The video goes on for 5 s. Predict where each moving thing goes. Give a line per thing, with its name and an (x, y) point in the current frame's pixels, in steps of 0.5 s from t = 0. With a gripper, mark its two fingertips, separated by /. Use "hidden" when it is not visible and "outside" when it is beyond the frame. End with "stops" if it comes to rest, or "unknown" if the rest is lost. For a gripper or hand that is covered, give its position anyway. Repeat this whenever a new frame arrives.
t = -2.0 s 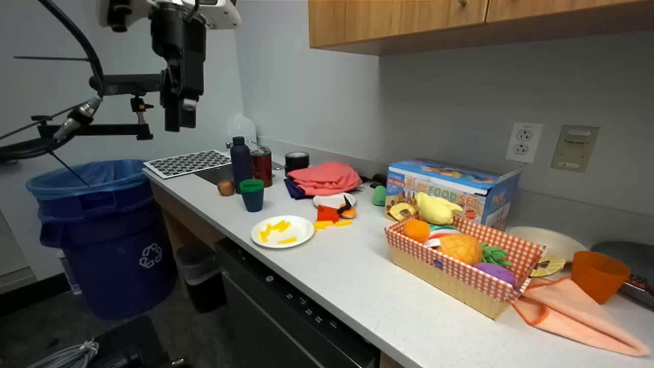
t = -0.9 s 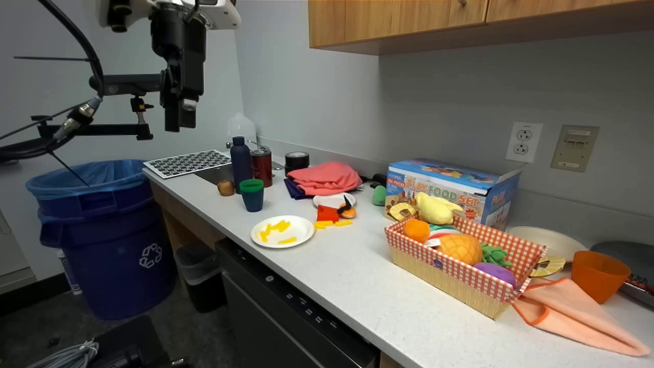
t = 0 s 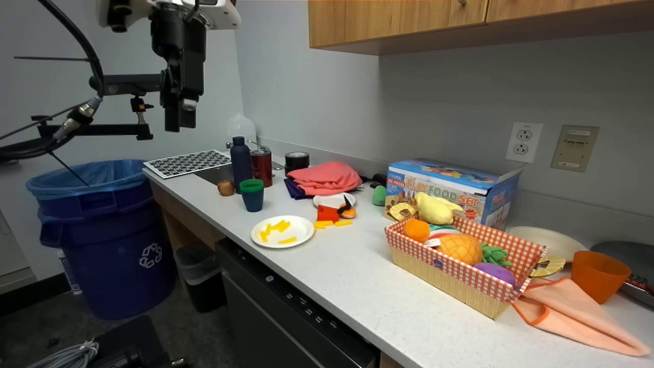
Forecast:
gripper: (189, 126)/(175, 131) (189, 126)/(175, 131) (189, 126)/(175, 131) (189, 126)/(175, 131) (189, 126)/(175, 131) (189, 126)/(175, 131) (189, 126)/(175, 131) (189, 126)/(175, 131) (199, 119)/(186, 123) (221, 87)/(210, 96) (269, 48)/(256, 73)

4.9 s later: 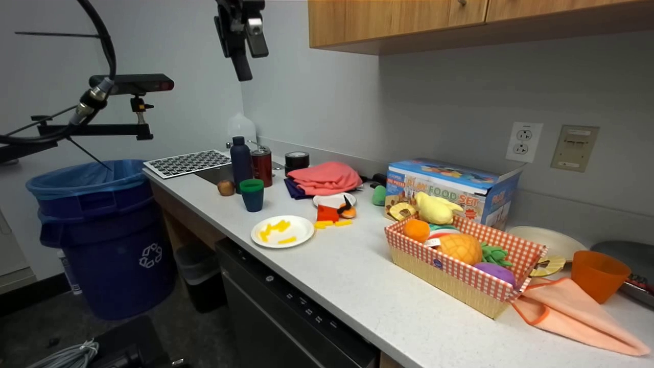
gripper: (263, 54)/(250, 77) (286, 32)/(273, 59) (286, 33)/(272, 60) (306, 25)/(289, 49) outside/(345, 8) outside outside outside outside outside outside

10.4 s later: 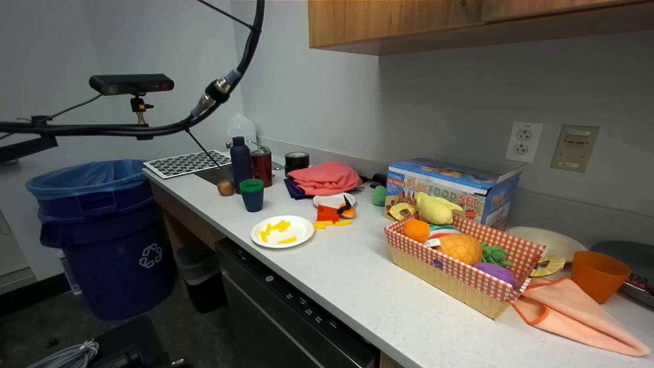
wooden cabinet door: (545, 7) (529, 5) (508, 2) hidden hidden hidden hidden hidden hidden hidden hidden

